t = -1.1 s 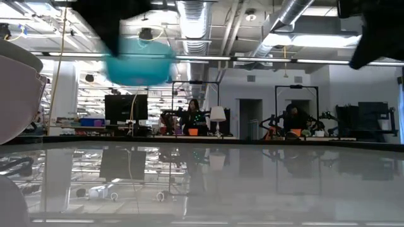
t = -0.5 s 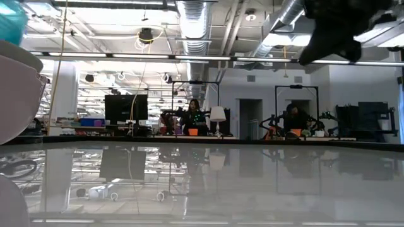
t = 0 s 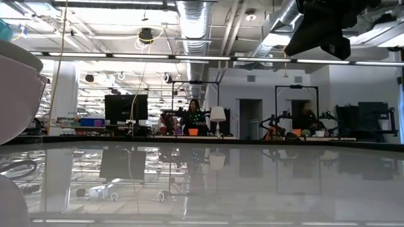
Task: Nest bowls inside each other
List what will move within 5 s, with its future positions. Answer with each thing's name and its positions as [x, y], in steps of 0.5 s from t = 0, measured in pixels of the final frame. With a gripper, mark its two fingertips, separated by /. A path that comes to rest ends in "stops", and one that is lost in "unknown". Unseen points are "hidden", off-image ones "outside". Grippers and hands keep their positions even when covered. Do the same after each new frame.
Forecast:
robot's left gripper: outside outside outside outside [139, 17]/[138, 8] [124, 55]/[122, 47] [115, 79]/[114, 72] [104, 107]/[103, 103] stops
robot's right gripper: [288, 52]/[289, 54] [288, 49]/[289, 52] [288, 49]/[288, 51] outside [308, 26]/[307, 28] [304, 69]/[302, 71] [299, 76]/[298, 78] [301, 87]/[300, 89] [307, 103]/[306, 105] [309, 108]/[309, 110] [309, 108]/[309, 110]

